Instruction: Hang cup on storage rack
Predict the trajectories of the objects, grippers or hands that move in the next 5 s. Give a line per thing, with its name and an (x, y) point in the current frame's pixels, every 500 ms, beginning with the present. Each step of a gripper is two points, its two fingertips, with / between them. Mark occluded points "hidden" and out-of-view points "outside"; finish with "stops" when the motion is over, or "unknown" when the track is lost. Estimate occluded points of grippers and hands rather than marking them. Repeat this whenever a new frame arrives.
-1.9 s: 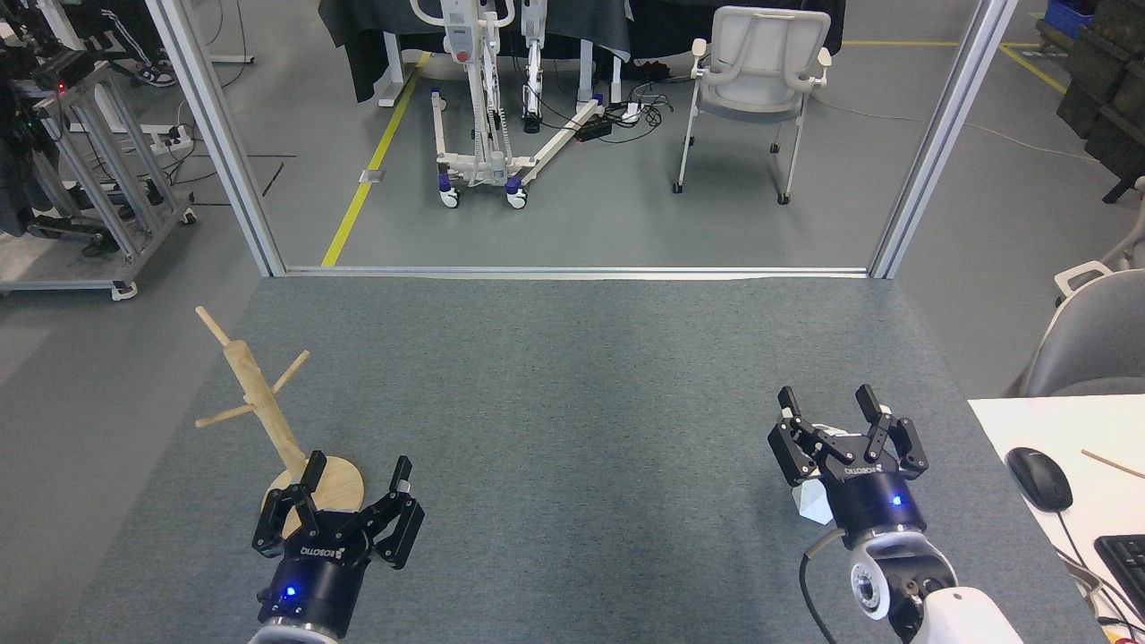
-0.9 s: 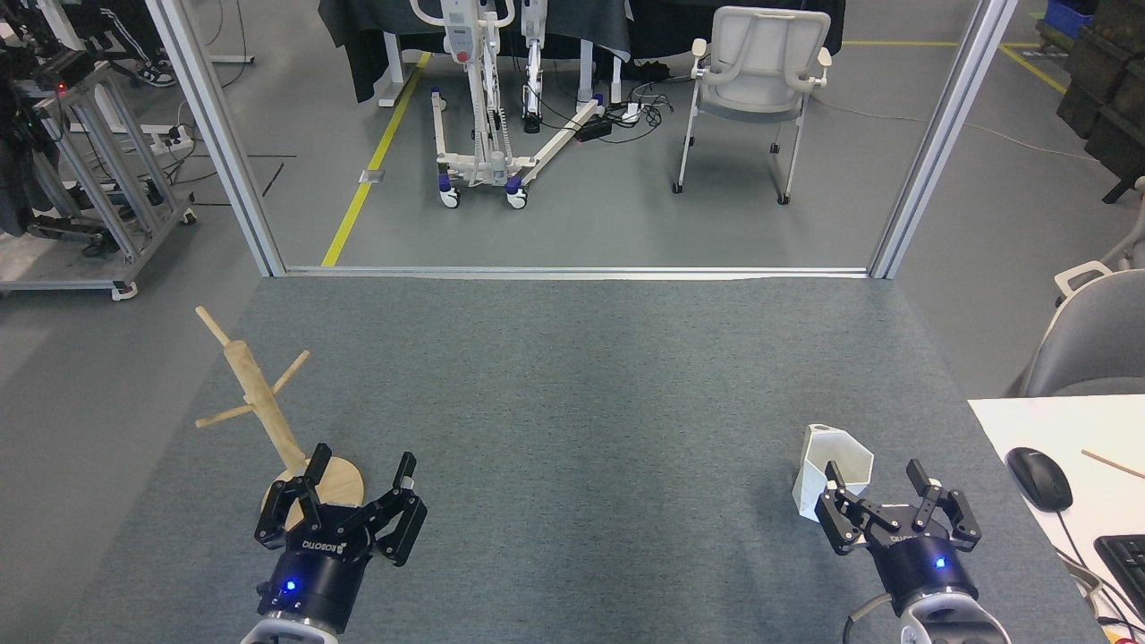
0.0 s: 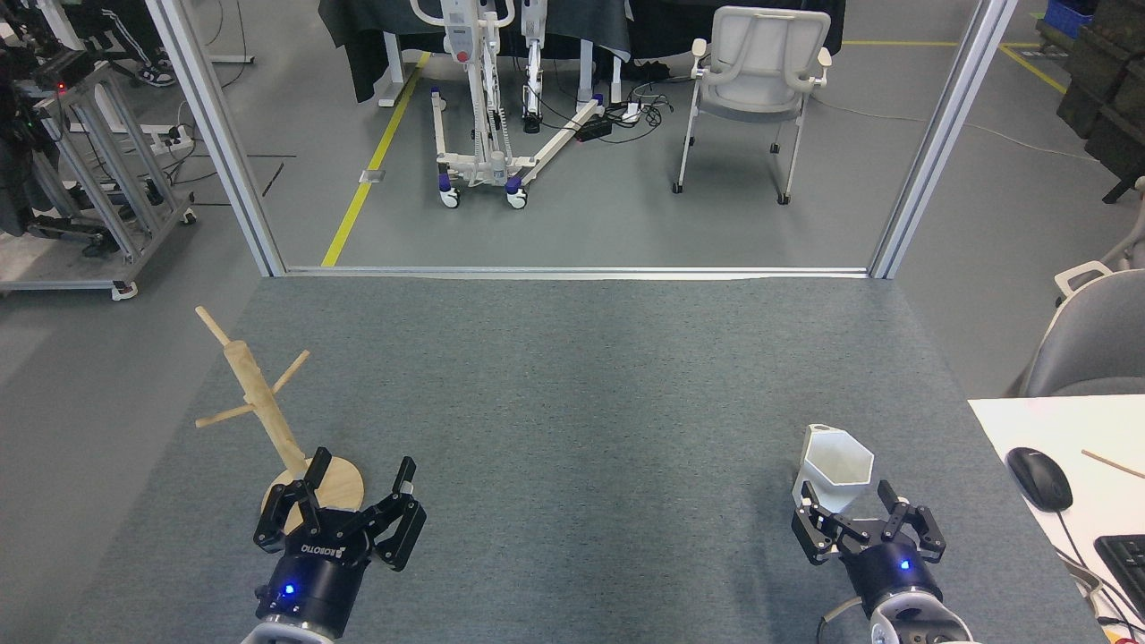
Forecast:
white hexagonal cup: (830, 472) (828, 470) (825, 467) (828, 467) (828, 465) (820, 420) (756, 374) (661, 344) (588, 308) (573, 269) (576, 284)
robot's left gripper: (331, 448)/(407, 457) (331, 450)/(407, 459) (331, 451)/(407, 459) (331, 451)/(407, 459) (331, 452)/(407, 460) (331, 451)/(407, 459) (331, 448)/(407, 457) (376, 456)/(447, 474) (416, 448)/(484, 466) (419, 418)/(487, 433) (455, 396)/(522, 408)
robot's right gripper: (883, 487)/(813, 488) (864, 469)/(796, 471) (866, 457)/(798, 459) (862, 454)/(808, 455) (846, 450)/(824, 452) (833, 403)/(815, 406) (784, 352)/(770, 356) (658, 323)/(645, 330) (572, 294)/(562, 301) (579, 256)/(570, 260) (580, 271)/(573, 273)

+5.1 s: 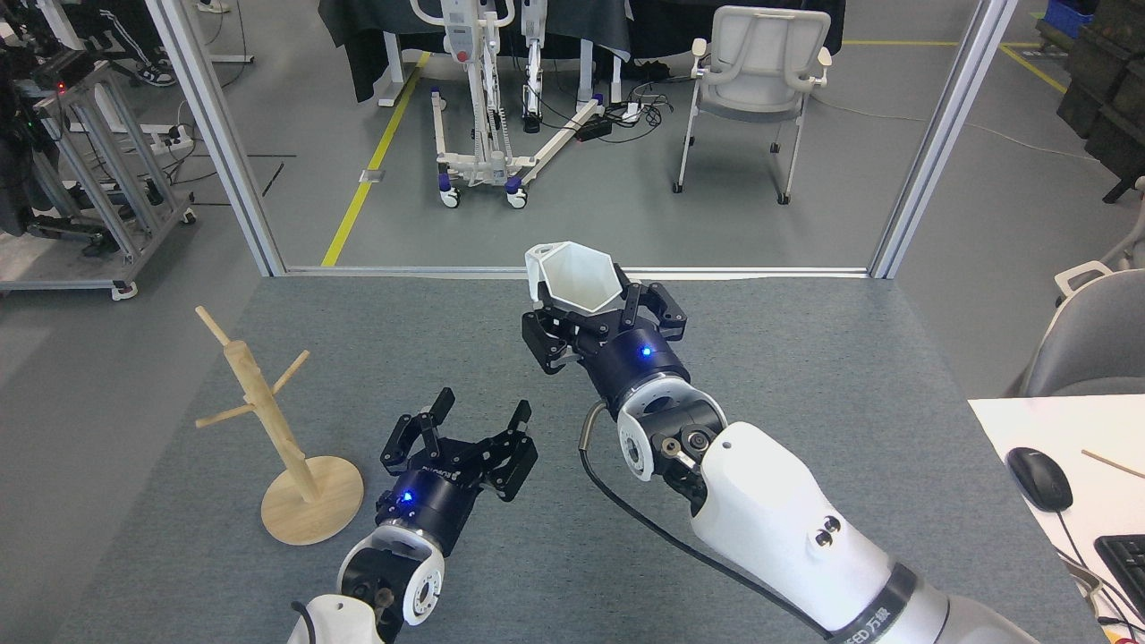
white hexagonal cup: (576, 286) (576, 263) (581, 254) (589, 286) (589, 285) (592, 288) (591, 288) (588, 290) (586, 292) (583, 281) (579, 274)
robot's left gripper: (458, 390)/(525, 401) (501, 365)/(566, 378) (508, 344)/(574, 359) (532, 334)/(599, 348) (561, 328)/(628, 345) (561, 327)/(626, 342) (564, 309)/(619, 320) (580, 308)/(607, 314) (587, 317)/(603, 320) (589, 301)/(604, 304) (588, 300)/(603, 303)
robot's right gripper: (584, 272)/(577, 274) (585, 247)/(578, 247) (589, 241)/(582, 242) (599, 268)/(591, 269) (601, 267)/(593, 267) (605, 271)/(596, 271) (605, 276)/(597, 276) (606, 282)/(594, 283) (622, 294)/(576, 296) (634, 296)/(556, 301) (623, 279)/(544, 289)

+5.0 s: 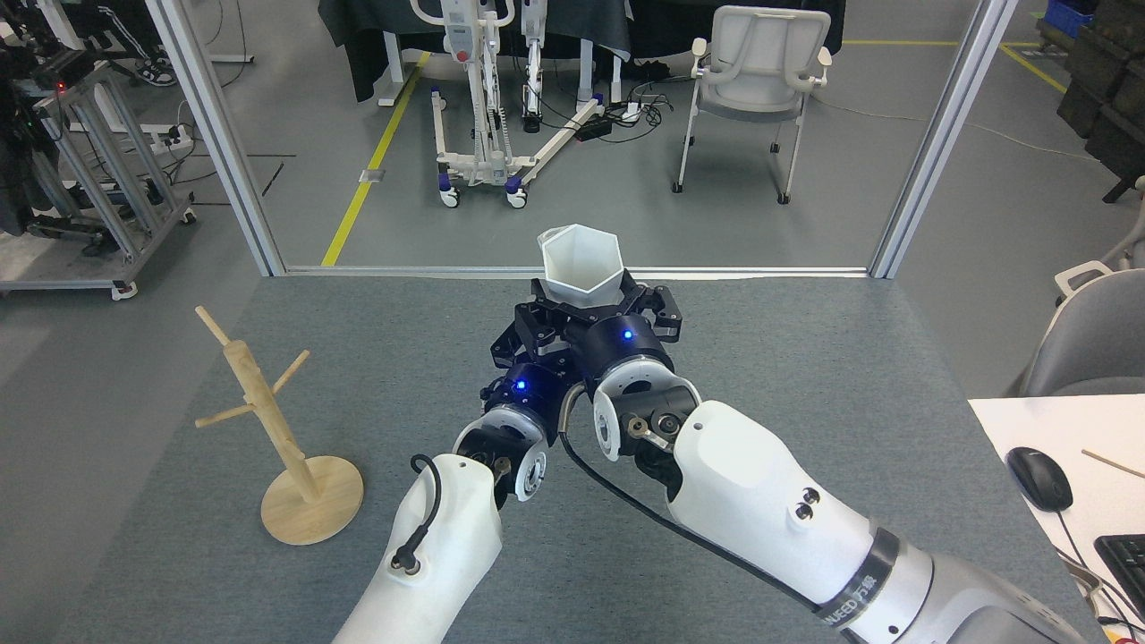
white hexagonal cup: (580, 274) (567, 279) (567, 279) (563, 279) (549, 291) (470, 333) (391, 398) (325, 447) (258, 490) (233, 489) (215, 481)
robot's left gripper: (589, 300)/(603, 303) (588, 302)/(602, 305) (587, 302)/(601, 305) (587, 299)/(599, 301) (576, 303)/(589, 306) (497, 338)/(511, 343) (409, 387)/(424, 391) (362, 422)/(379, 426) (277, 470)/(295, 472) (251, 474)/(271, 477) (231, 469)/(251, 472)
robot's right gripper: (624, 280)/(545, 289) (616, 269)/(535, 281) (635, 270)/(553, 285) (659, 221)/(574, 235) (828, 163)/(750, 163) (947, 274)/(868, 273) (967, 344)/(885, 345) (940, 386)/(858, 386) (922, 395)/(841, 397) (916, 405)/(836, 408) (915, 405)/(834, 409)

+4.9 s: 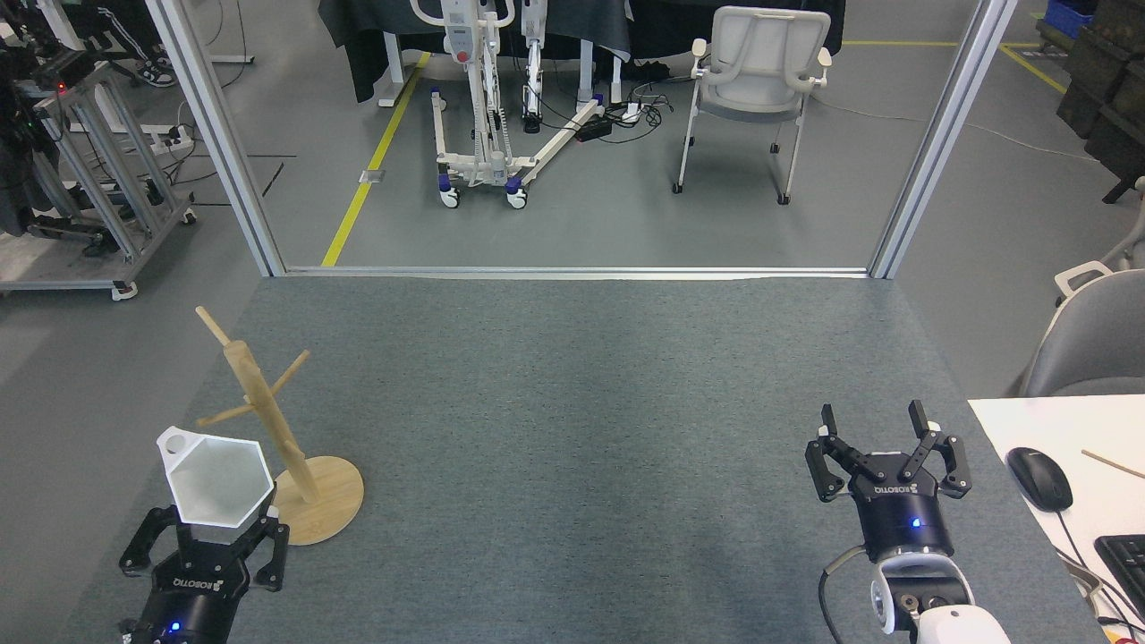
white hexagonal cup: (217, 483) (208, 468) (207, 460) (212, 458) (221, 458) (233, 448) (243, 454) (246, 466) (238, 470) stops
robot's left gripper: (232, 469)/(252, 472) (224, 457)/(244, 460) (220, 449)/(241, 452) (223, 448)/(246, 451) (230, 448)/(254, 453) (245, 436)/(270, 442) (215, 442)/(298, 460) (216, 450)/(298, 467) (219, 479)/(298, 493) (99, 535)/(191, 513) outside/(22, 519)
robot's right gripper: (913, 405)/(833, 409) (919, 405)/(838, 407) (908, 406)/(828, 409) (904, 406)/(824, 410) (903, 406)/(823, 410) (903, 406)/(823, 410) (902, 408)/(822, 411) (901, 409)/(822, 412) (900, 405)/(820, 408) (904, 399)/(821, 403) (934, 416)/(846, 415)

